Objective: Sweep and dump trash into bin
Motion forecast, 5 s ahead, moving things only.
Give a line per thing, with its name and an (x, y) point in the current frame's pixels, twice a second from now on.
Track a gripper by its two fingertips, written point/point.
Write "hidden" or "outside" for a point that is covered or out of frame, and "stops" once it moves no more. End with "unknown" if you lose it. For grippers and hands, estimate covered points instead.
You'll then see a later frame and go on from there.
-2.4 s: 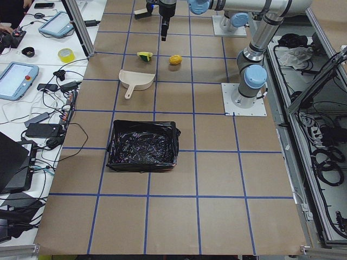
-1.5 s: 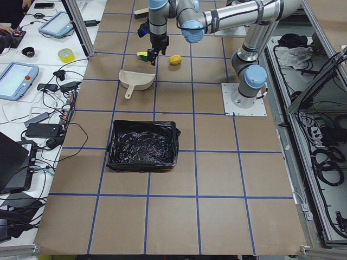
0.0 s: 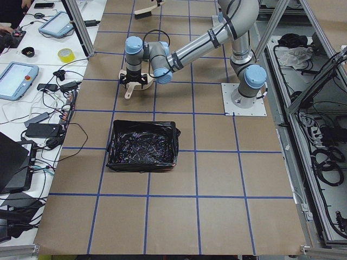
beige dustpan: (136, 82) (136, 82) (136, 82) (136, 82) (136, 82) (129, 82) (133, 82) (136, 81) stops
beige hand brush with black bristles: (147, 11) (147, 11) (147, 11) (147, 10) (146, 7) (149, 9) (153, 18) (157, 28) (160, 38) (156, 49) (149, 61)
robot's left gripper: (127, 88)/(142, 88) (126, 90)/(140, 89) (127, 92)/(141, 91) (124, 92)/(138, 91) (126, 94)/(138, 93) (130, 93)/(135, 93) (132, 92)/(137, 92) (135, 90)/(141, 90) stops
robot's right gripper: (159, 8)/(153, 3) (161, 9)/(156, 5) (161, 8)/(158, 6) (160, 6)/(159, 5) (160, 3)/(159, 2) (163, 5)/(163, 3) (167, 13)/(166, 11) (172, 26)/(172, 24) (175, 38)/(176, 36) (171, 48)/(172, 46) (166, 56)/(167, 54)

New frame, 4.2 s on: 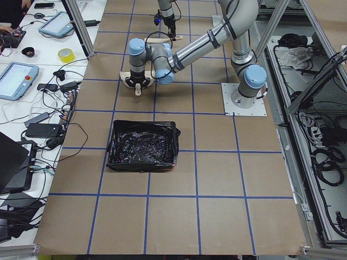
beige dustpan: (137, 81) (137, 81) (137, 81) (138, 81) (141, 81) (155, 83) (166, 84) (171, 83) (170, 83) (168, 82) (164, 81)
beige hand brush with black bristles: (161, 41) (153, 53) (146, 65) (143, 64) (144, 59) (160, 47) (173, 42) (181, 49) (167, 64) (163, 68) (158, 62)
yellow-green sponge: hidden hidden hidden hidden (132, 79) (147, 81) (157, 81) (161, 81) stops
yellow-orange potato-shaped lump: hidden hidden hidden hidden hidden hidden (175, 60) hidden (166, 71) (166, 74) (163, 75)
robot's left gripper: (136, 91)/(141, 91) (136, 90)/(141, 91) (136, 90)/(141, 90) (135, 90)/(140, 90) (138, 90)/(144, 91) (152, 94)/(158, 94) (165, 94)/(170, 94) (171, 94)/(176, 93) (170, 93)/(176, 93) (169, 92)/(174, 92) (167, 92)/(172, 91)
robot's right gripper: (175, 42)/(175, 40) (169, 51)/(170, 49) (163, 60)/(164, 58) (158, 69)/(159, 68) (160, 61)/(161, 59) (172, 46)/(173, 44) (190, 43)/(191, 40) (194, 52)/(195, 49) (183, 65)/(184, 63) (178, 71)/(178, 69) (178, 66)/(178, 64)

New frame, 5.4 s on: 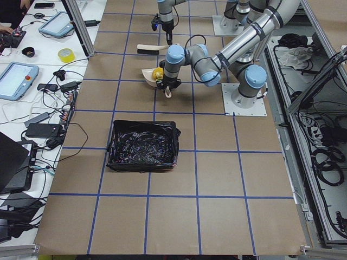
beige dustpan: (160, 79) (162, 94) (164, 108) (163, 125) (157, 144) (155, 155) (151, 148) (142, 124) (132, 101) (129, 83) (129, 69)
beige hand brush with black bristles: (153, 49) (149, 32) (145, 15) (144, 8) (146, 9) stops
yellow-green sponge: (157, 77) (157, 91) (158, 105) (158, 112) hidden hidden hidden hidden (142, 162) stops
yellow-orange potato-shaped lump: (159, 73) (159, 87) (159, 100) (156, 116) (149, 133) hidden hidden hidden (148, 142) stops
robot's left gripper: (164, 92)/(169, 91) (162, 100)/(168, 99) (165, 120)/(172, 119) (168, 142)/(176, 141) (162, 165)/(170, 164) (152, 169)/(161, 169) (145, 161)/(154, 160) (135, 148)/(144, 148) (120, 112)/(128, 114) (117, 83)/(123, 85) (125, 84)/(131, 84)
robot's right gripper: (171, 50)/(172, 48) (161, 22)/(161, 20) (156, 9)/(156, 7) (157, 7)/(157, 5) (160, 10)/(160, 8) (161, 10)/(161, 8) (157, 10)/(158, 6) (154, 7)/(155, 1) outside outside outside

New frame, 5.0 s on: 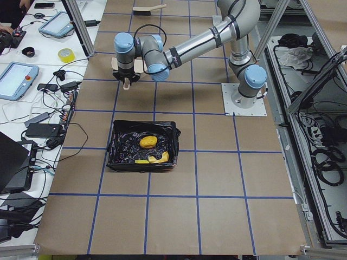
beige dustpan: (129, 69) (131, 78) (133, 79) stops
robot's left gripper: (125, 84)/(131, 84) (127, 91)/(133, 92) (129, 92)/(134, 93) (129, 91)/(135, 91) (125, 84)/(137, 84) (127, 65)/(139, 62) (137, 51)/(149, 43) (149, 41)/(156, 31) (162, 40)/(167, 30) (165, 42)/(170, 32) (165, 44)/(168, 34)

